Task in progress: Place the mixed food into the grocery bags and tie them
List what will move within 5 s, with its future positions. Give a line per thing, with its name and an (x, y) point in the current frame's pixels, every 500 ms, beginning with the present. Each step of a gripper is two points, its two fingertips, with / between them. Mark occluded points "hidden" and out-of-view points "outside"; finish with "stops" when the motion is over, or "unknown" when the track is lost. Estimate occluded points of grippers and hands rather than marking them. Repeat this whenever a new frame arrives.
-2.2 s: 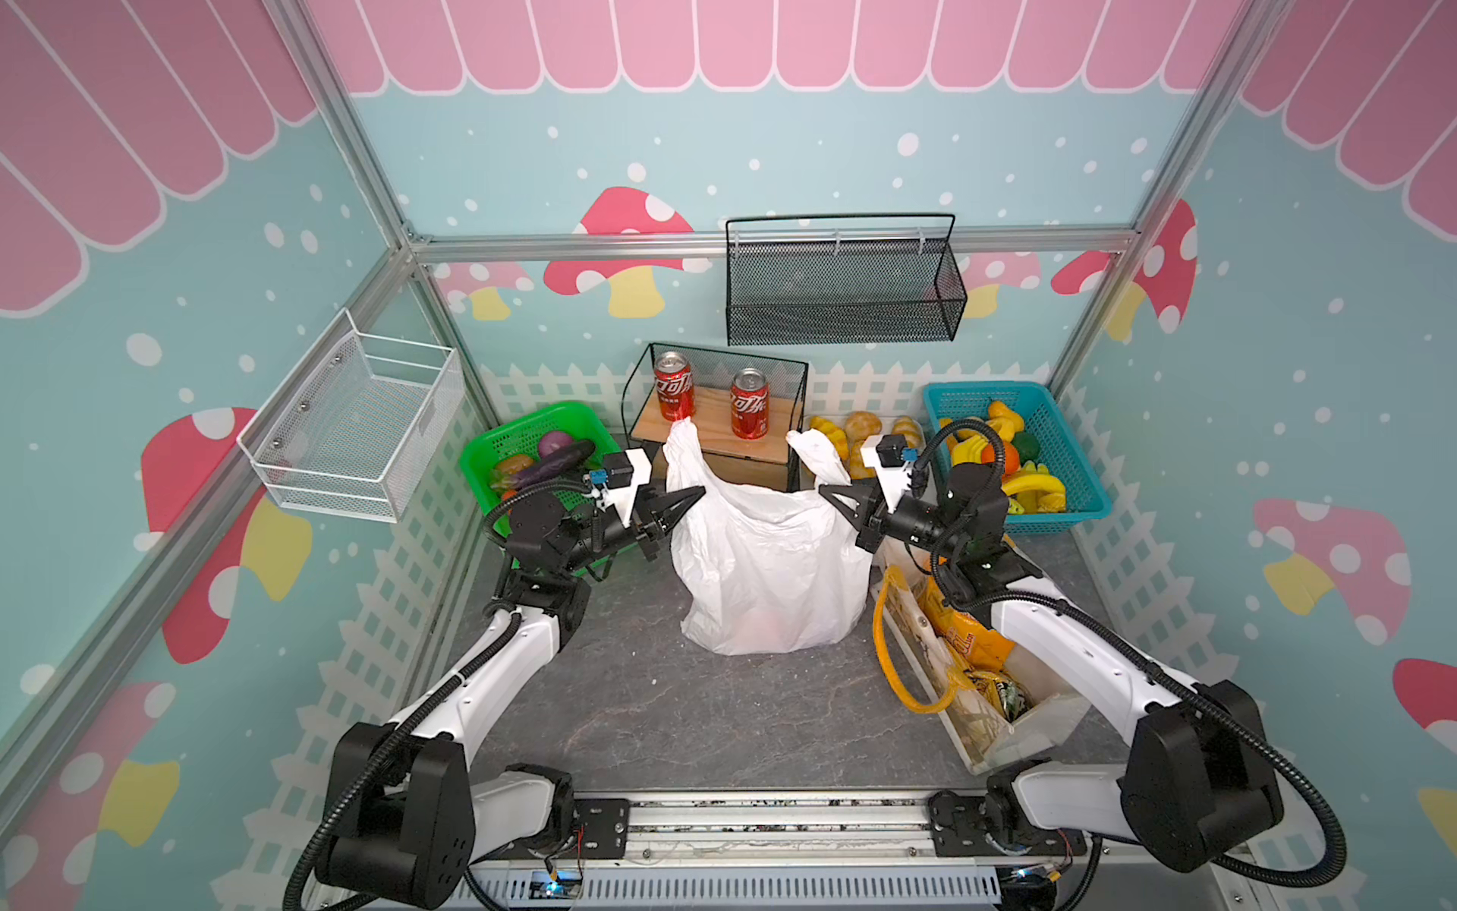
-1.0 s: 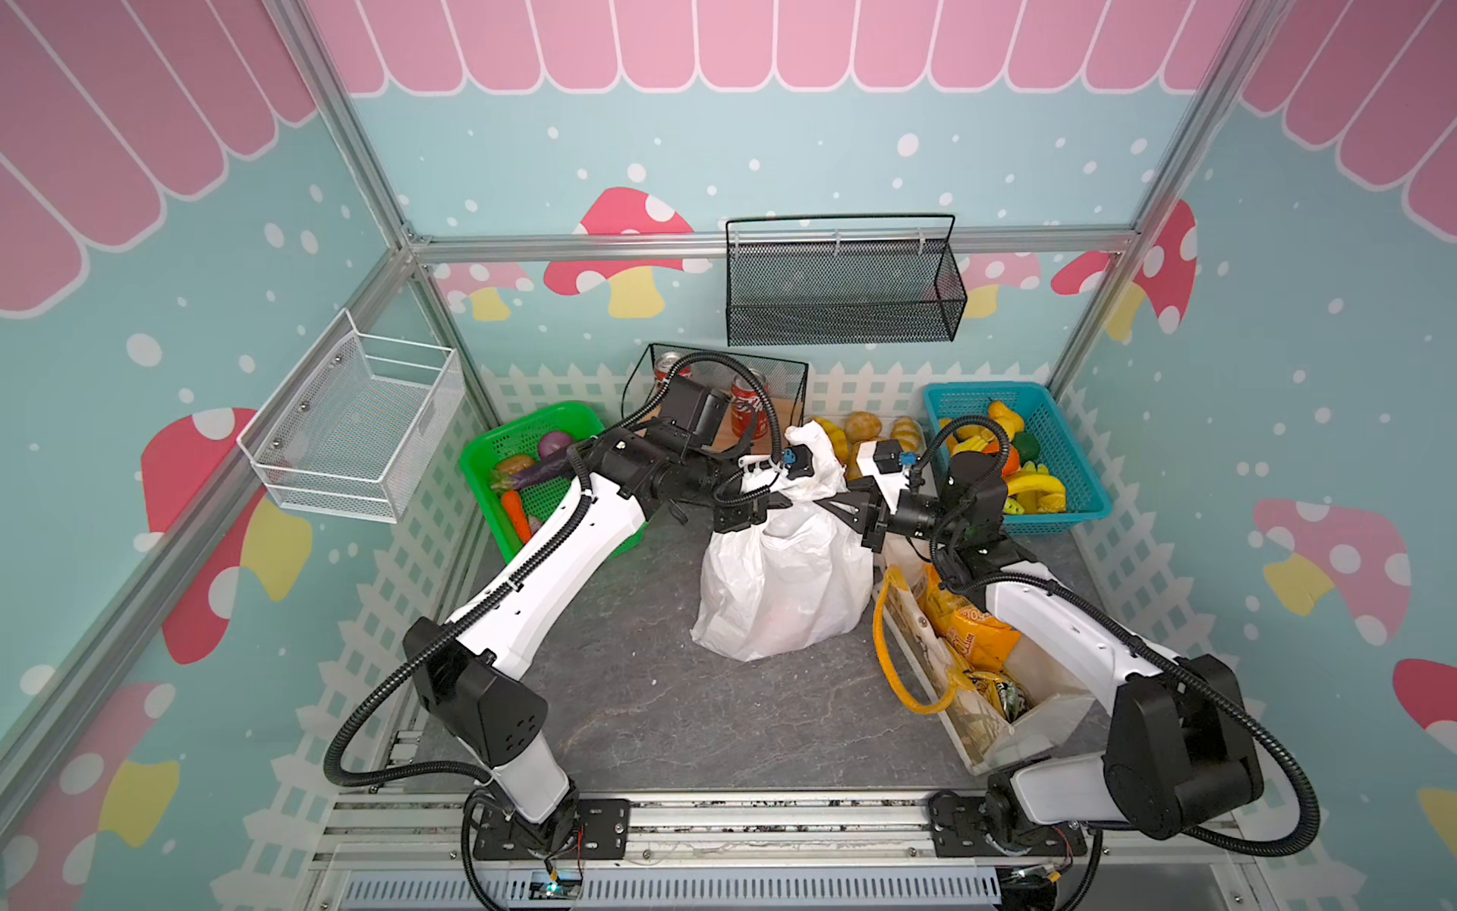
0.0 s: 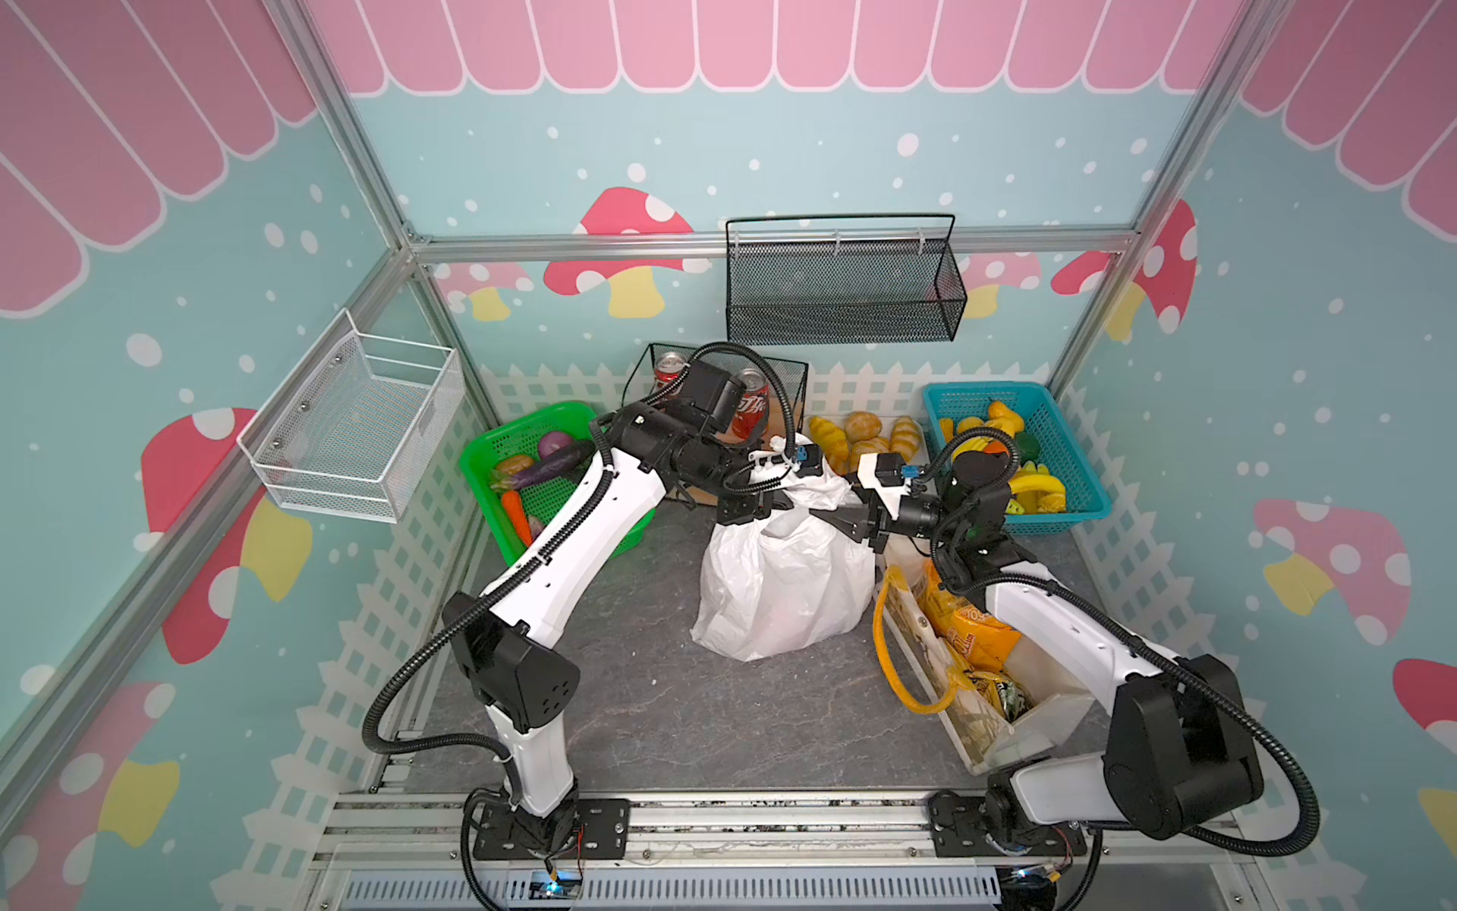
robot's left gripper: (790, 505)/(790, 506) (797, 509)/(797, 509) (768, 472)/(775, 509) (812, 445)/(814, 453) (797, 512)/(797, 513) (798, 513)/(798, 513) (797, 512)/(797, 513) (797, 513)/(797, 513) (795, 515)/(795, 515) (778, 506)/(784, 543) (782, 456)/(797, 507)
robot's right gripper: (814, 508)/(819, 486) (813, 502)/(816, 492) (817, 501)/(817, 501) (819, 502)/(819, 501) (818, 491)/(818, 490) (814, 489)/(816, 486) (816, 498)/(826, 483) (813, 501)/(828, 476) (796, 489)/(807, 473) (806, 477)/(806, 477) (809, 483)/(809, 483)

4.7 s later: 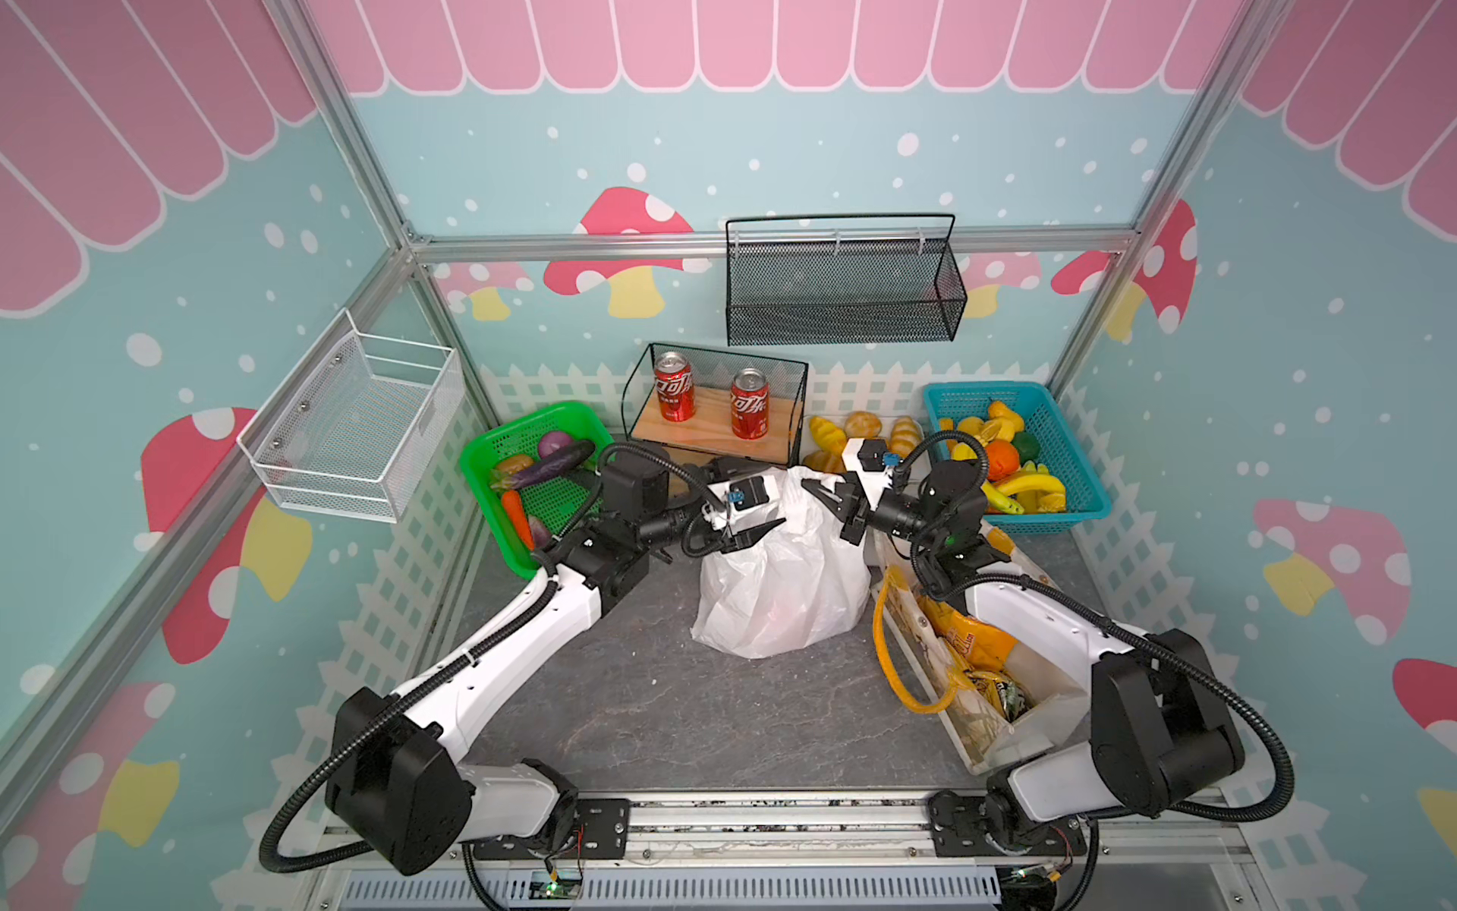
robot's left gripper: (769, 470)/(783, 519) (783, 473)/(795, 515) (791, 491)/(792, 494) (789, 502)/(789, 502) (790, 506)/(790, 506) (773, 496)/(777, 509) (778, 492)/(778, 492) (787, 507)/(787, 508) (797, 507)/(798, 507) (804, 522)/(809, 526) (775, 546)/(799, 560)

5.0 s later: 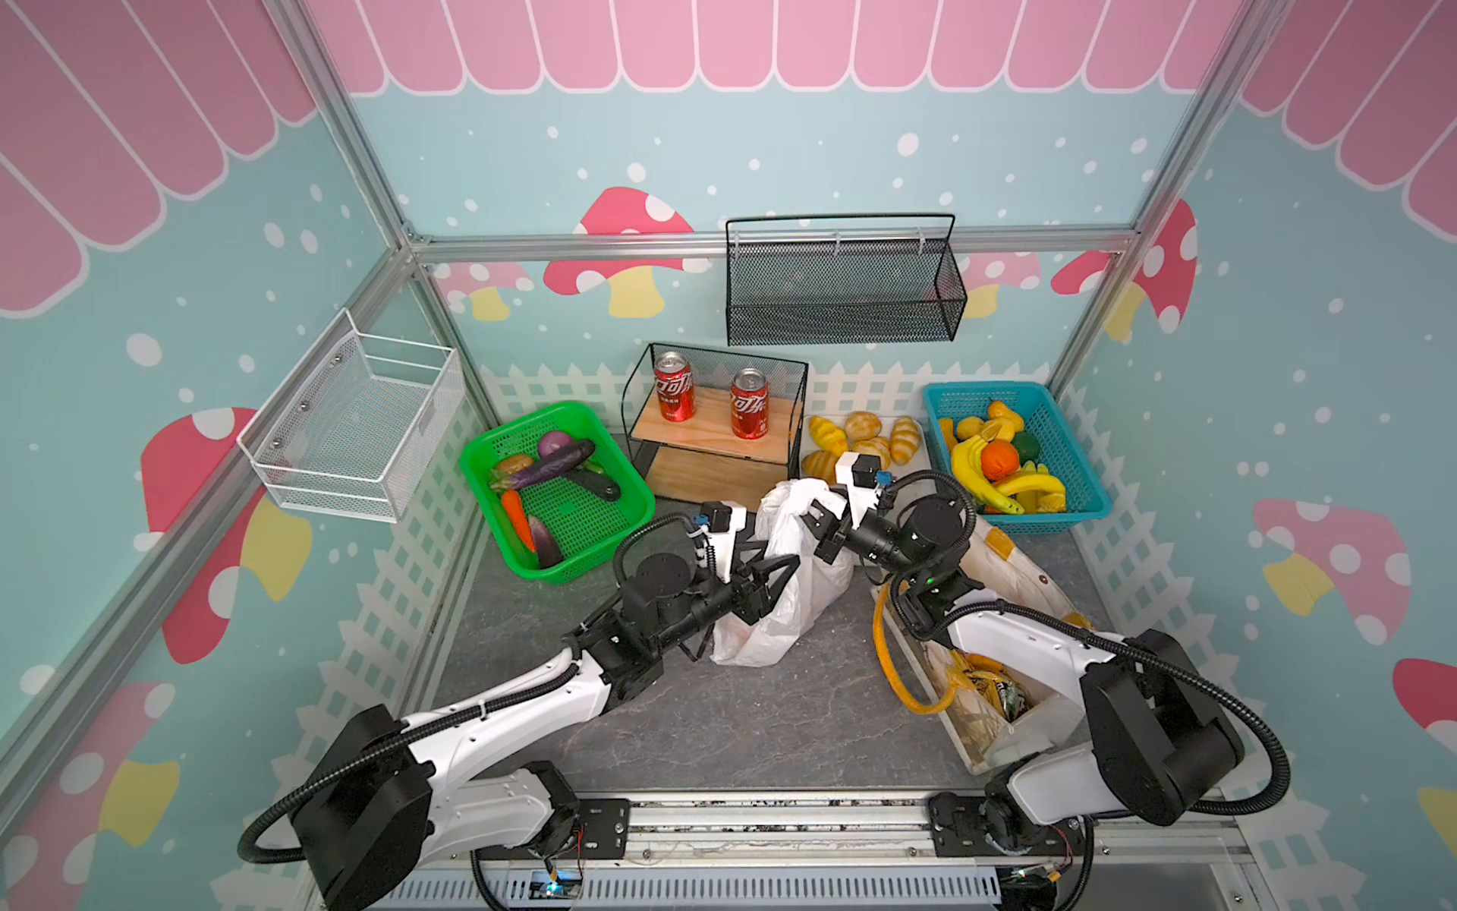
robot's left gripper: (775, 546)/(799, 560) (749, 531)/(773, 546) (747, 507)/(760, 516) (769, 524)/(781, 532) (781, 523)/(782, 524) (772, 524)/(772, 524) stops
robot's right gripper: (789, 490)/(789, 489) (787, 495)/(788, 494) (786, 503)/(786, 503) (786, 504)/(786, 503) (786, 504)/(786, 503) (785, 507)/(785, 507) (795, 511)/(811, 489) (829, 527)/(861, 497) (819, 535)/(844, 510) (818, 524)/(833, 508) (823, 518)/(833, 508)

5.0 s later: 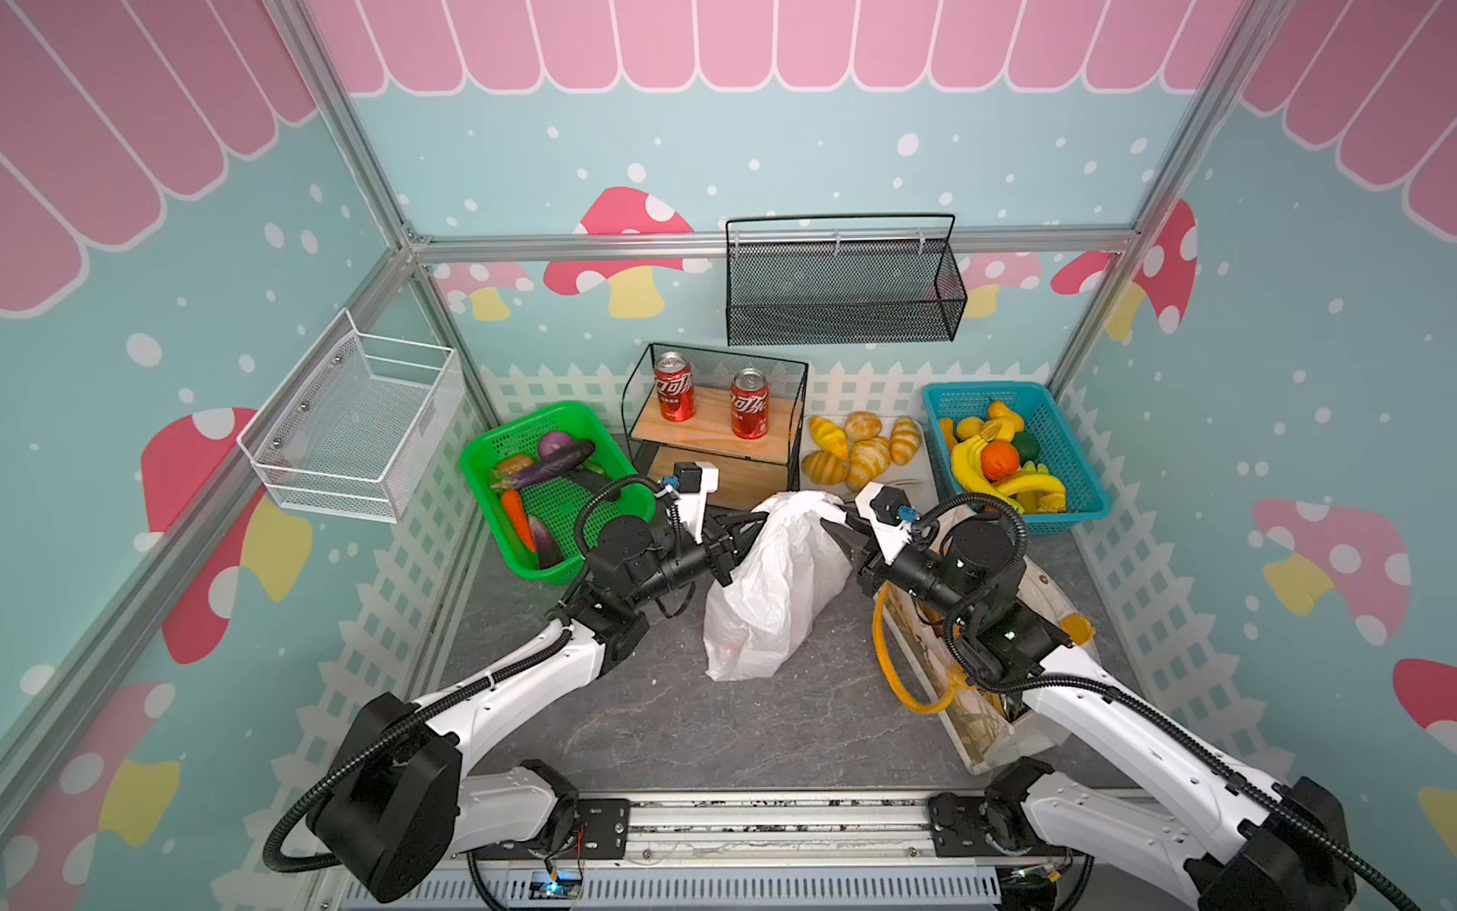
robot's left gripper: (772, 517)/(772, 517) (771, 516)/(771, 516) (748, 505)/(749, 506) (694, 516)/(695, 516) (679, 539)/(679, 539) (670, 538)/(675, 538) (643, 520)/(670, 520) (661, 541)/(692, 543) (678, 545)/(714, 554) (749, 504)/(798, 539) (752, 519)/(785, 549)
robot's right gripper: (823, 518)/(833, 508) (838, 517)/(839, 516) (848, 524)/(849, 524) (864, 525)/(865, 524) (876, 527)/(876, 527) (865, 531)/(874, 527) (826, 528)/(858, 507) (742, 519)/(778, 481) (748, 531)/(782, 497) (866, 491)/(922, 470) (880, 507)/(937, 491)

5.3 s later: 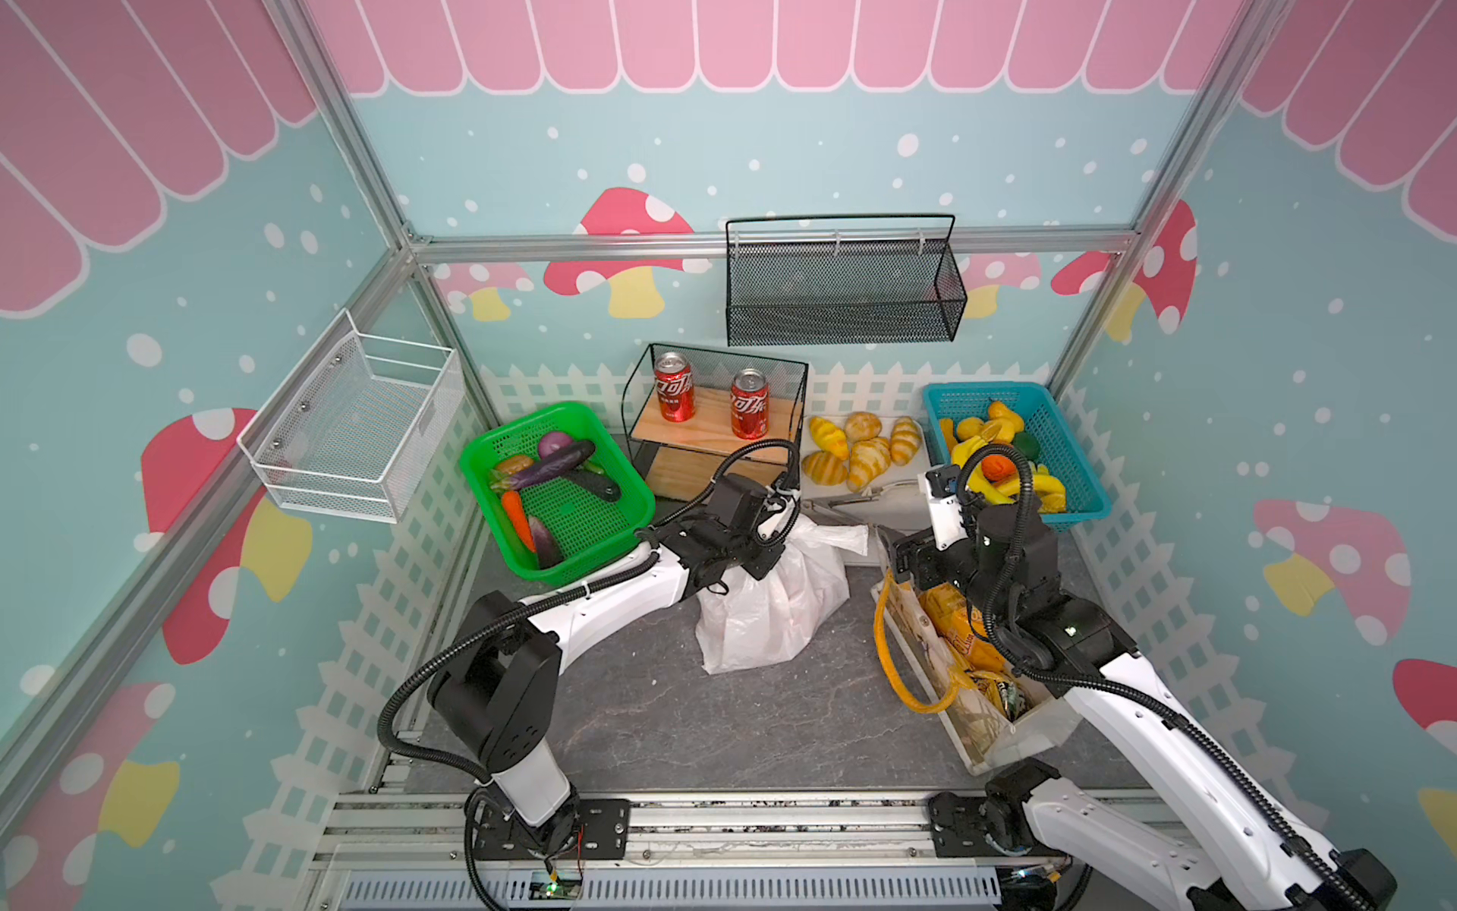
white plastic bag: (772, 590) (770, 588) (769, 588) (764, 586) (750, 573) (729, 558) (689, 537) (653, 510) (781, 490) (849, 517) (847, 545)
canvas tote bag with yellow handles: (977, 649) (975, 651) (974, 651) (974, 651) (973, 650) (956, 645) (891, 629) (845, 617) stops
robot's left gripper: (768, 528)/(782, 541) (748, 508)/(785, 539) (753, 515)/(787, 551) (771, 544)/(774, 547) (752, 529)/(753, 529) (723, 513)/(723, 513) (679, 502)/(680, 502) (631, 471)/(632, 471) (740, 448)/(741, 448) (839, 485)/(840, 486) (816, 506)/(816, 507)
robot's right gripper: (881, 524)/(937, 510) (880, 543)/(933, 531) (880, 543)/(934, 532) (885, 558)/(935, 549) (880, 586)/(916, 581) (882, 594)/(884, 594) (803, 584)/(804, 584) (754, 545)/(779, 532) (872, 520)/(915, 507) (897, 565)/(911, 562) (914, 556)/(915, 556)

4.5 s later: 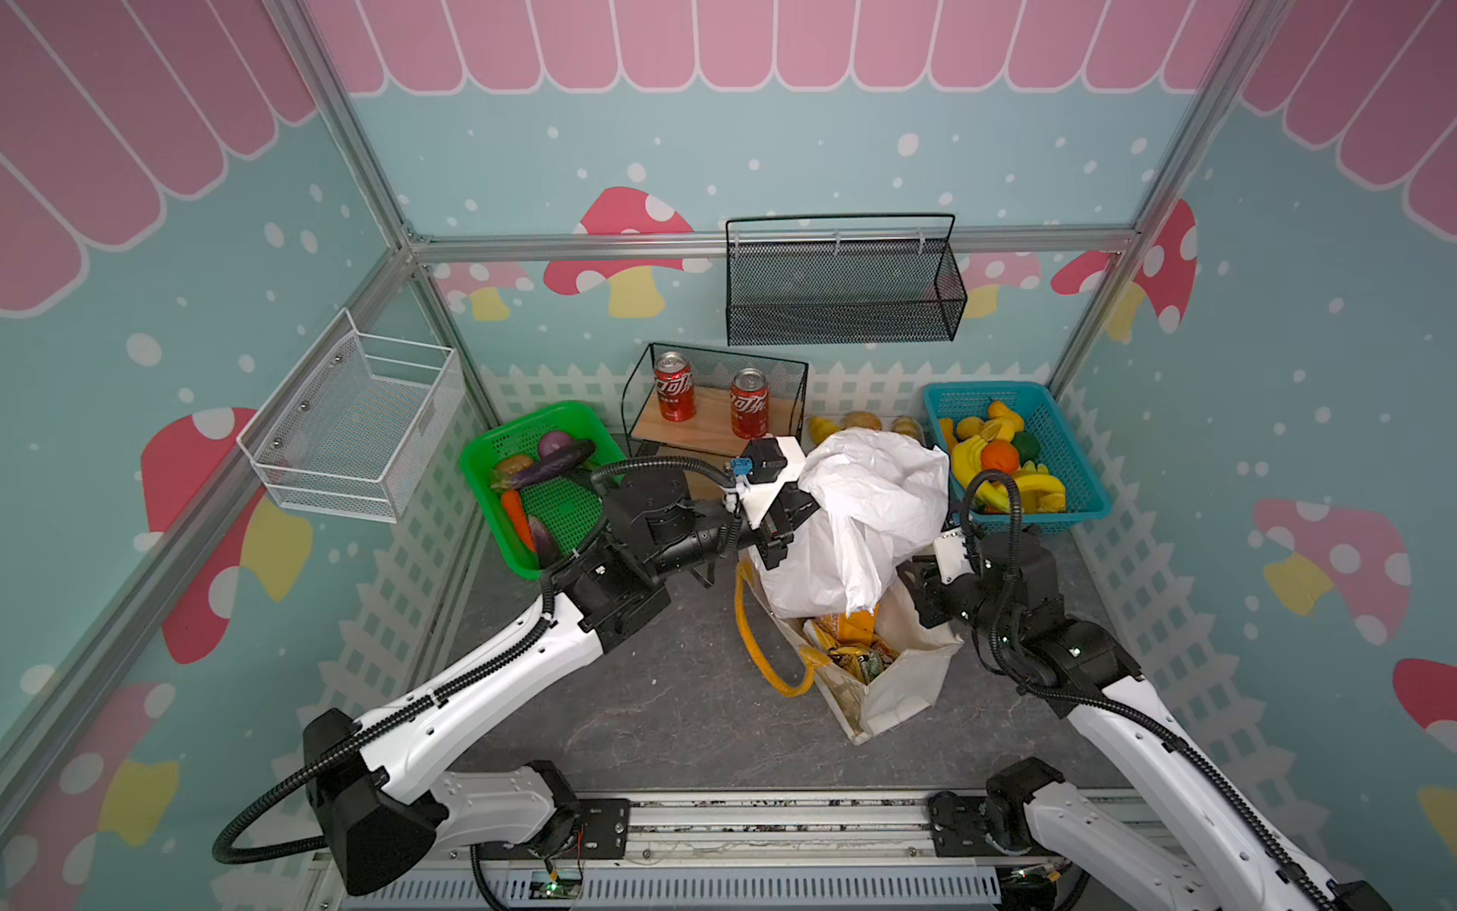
white plastic bag: (849, 517) (847, 545) (848, 566) (850, 584) (851, 599) (851, 599) (853, 608) (858, 600) (857, 591) stops
robot's left gripper: (839, 485)/(840, 486) (816, 506)/(816, 507) (812, 548)/(812, 549) (848, 596)/(848, 597) (856, 553)/(853, 596) (885, 559)/(887, 603) (898, 582)/(901, 605) (896, 580)/(900, 615) (812, 536)/(830, 572) (825, 564)/(835, 588) (832, 541)/(847, 578)
robot's right gripper: (898, 565)/(911, 562) (914, 556)/(915, 556) (919, 543)/(920, 543) (910, 536)/(911, 536) (919, 537)/(921, 537) (922, 536)/(924, 536) (928, 535)/(929, 535) stops

